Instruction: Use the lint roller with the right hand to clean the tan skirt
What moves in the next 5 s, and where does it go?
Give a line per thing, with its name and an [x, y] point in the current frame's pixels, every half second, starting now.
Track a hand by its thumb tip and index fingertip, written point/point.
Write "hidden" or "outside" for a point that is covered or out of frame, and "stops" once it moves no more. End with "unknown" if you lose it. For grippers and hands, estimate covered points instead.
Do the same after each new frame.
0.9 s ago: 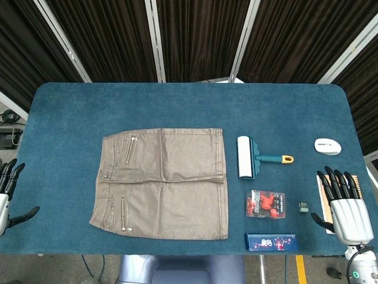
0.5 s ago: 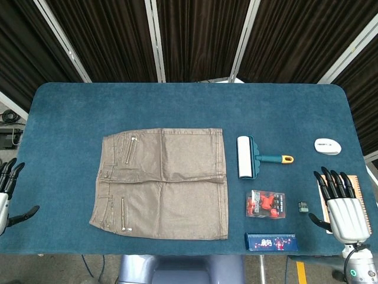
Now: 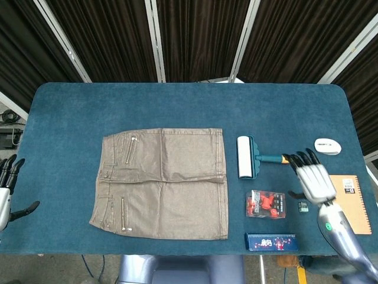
teal lint roller: [259, 157] [259, 157] [259, 157] [258, 157] [257, 157] [242, 152] [197, 169] [168, 198] [173, 194] [193, 169] [199, 164]
left robot hand: [40, 202]/[24, 159] [37, 199]/[20, 157] [35, 197]/[18, 155] [35, 198]/[18, 156] [34, 197]/[17, 155] [35, 196]/[18, 154] [35, 195]/[18, 153] [35, 195]/[18, 154] [36, 196]/[20, 154] stops
right robot hand: [289, 192]/[283, 154] [275, 176]/[268, 148] [272, 169]/[264, 146] [278, 167]/[272, 148] [275, 165]/[269, 149] [262, 157]/[254, 143] [217, 162]/[206, 152] [187, 180]/[171, 178] [190, 181]/[174, 172] [212, 159]/[196, 147] [220, 154]/[202, 143]

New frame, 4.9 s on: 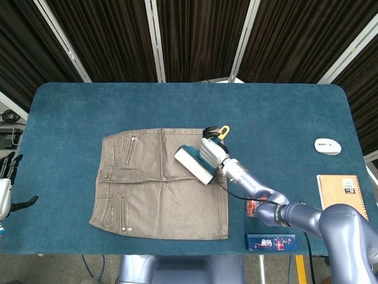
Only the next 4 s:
teal lint roller: [201, 159] [188, 186] [186, 194] [200, 174] [203, 172] [190, 196] [196, 188] [223, 163] [250, 143]
right robot hand: [223, 149]/[205, 137] [208, 171]/[191, 164] [204, 177]/[189, 171] [220, 159]/[205, 151] [223, 158]/[209, 151] [209, 179]/[194, 173] [216, 172]/[200, 166] [244, 151]/[232, 142] [273, 135]/[265, 124]

